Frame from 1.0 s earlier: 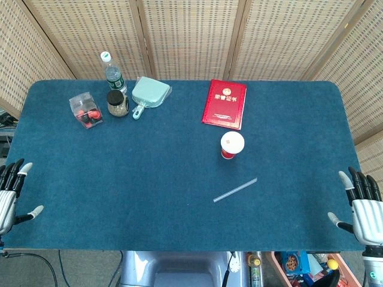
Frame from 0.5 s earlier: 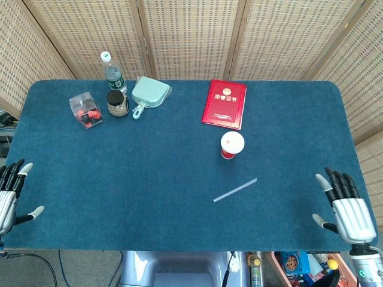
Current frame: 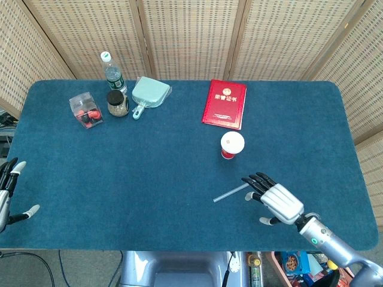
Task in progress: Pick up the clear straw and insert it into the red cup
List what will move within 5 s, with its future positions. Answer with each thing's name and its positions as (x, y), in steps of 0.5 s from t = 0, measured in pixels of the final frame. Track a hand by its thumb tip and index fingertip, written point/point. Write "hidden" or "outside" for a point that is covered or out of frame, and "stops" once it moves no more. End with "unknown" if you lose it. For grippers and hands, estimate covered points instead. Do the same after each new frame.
clear straw: (235, 190) (235, 190) (235, 190) (235, 190) (235, 190) (235, 190) (236, 191) (234, 191) (230, 193) (227, 189) (231, 159)
right robot hand: (260, 219)/(246, 199) (240, 206)/(230, 191) (230, 202)/(222, 192) (227, 200)/(220, 191) (226, 199)/(221, 192) (226, 199)/(222, 193) (225, 198)/(223, 194) (223, 198)/(221, 195) (219, 201)/(217, 197) (214, 194)/(214, 190) (218, 156)/(220, 152)

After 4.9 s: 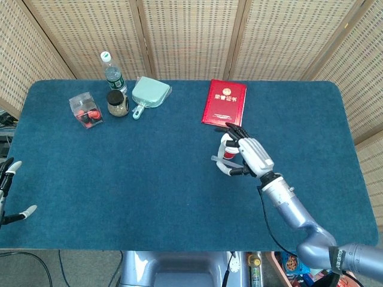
clear straw: (232, 164) (228, 136) (226, 122) (225, 121) (224, 123) (223, 125) (223, 125) (224, 128) (225, 133) (226, 140) (228, 143)
right robot hand: (217, 163)/(220, 158) (220, 131)/(223, 126) (221, 114)/(225, 112) (220, 112)/(224, 110) (218, 115)/(222, 114) (217, 117)/(221, 116) (217, 119)/(220, 117) (218, 121)/(221, 120) (220, 127)/(223, 125) (220, 135)/(223, 133) (216, 143)/(220, 124)

